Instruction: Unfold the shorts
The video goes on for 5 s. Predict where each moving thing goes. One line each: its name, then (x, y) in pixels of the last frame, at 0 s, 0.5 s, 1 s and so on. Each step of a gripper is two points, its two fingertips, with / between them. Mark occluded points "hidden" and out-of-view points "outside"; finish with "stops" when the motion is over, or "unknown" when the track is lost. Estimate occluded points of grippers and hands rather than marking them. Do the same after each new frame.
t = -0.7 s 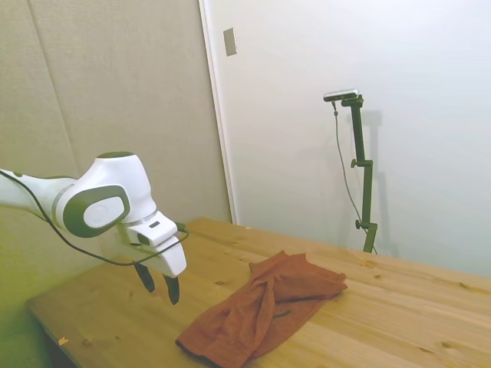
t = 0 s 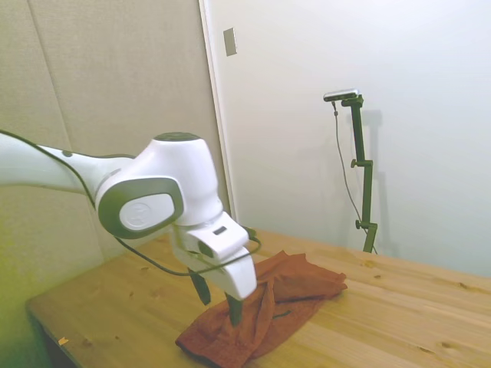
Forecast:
rust-colored shorts: (259, 307) (259, 307) (259, 307) (259, 307) (259, 307) (259, 307) (257, 307) (253, 306) (245, 304) stops
robot gripper: (206, 305)/(235, 327) (209, 318)/(238, 340) (212, 331)/(242, 353) (216, 343)/(244, 364) (220, 348)/(236, 358) (222, 345)/(229, 349) (210, 322)/(216, 326) (190, 290)/(196, 292) (166, 276)/(172, 279) (162, 269)/(173, 275) (225, 266)/(244, 277)

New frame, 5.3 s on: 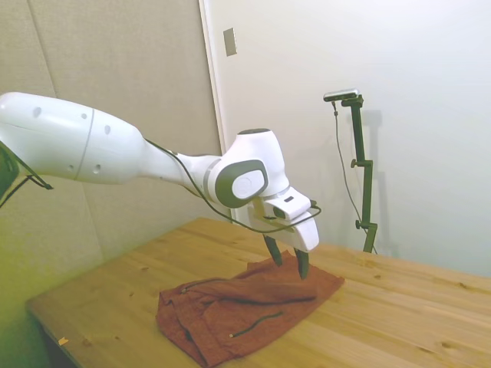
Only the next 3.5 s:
robot gripper: (279, 266)/(303, 279) (299, 284)/(315, 299) (298, 285)/(313, 302) (302, 290)/(310, 300) (304, 292)/(308, 297) (293, 268)/(295, 270) (268, 234)/(271, 236) (250, 220)/(253, 222)

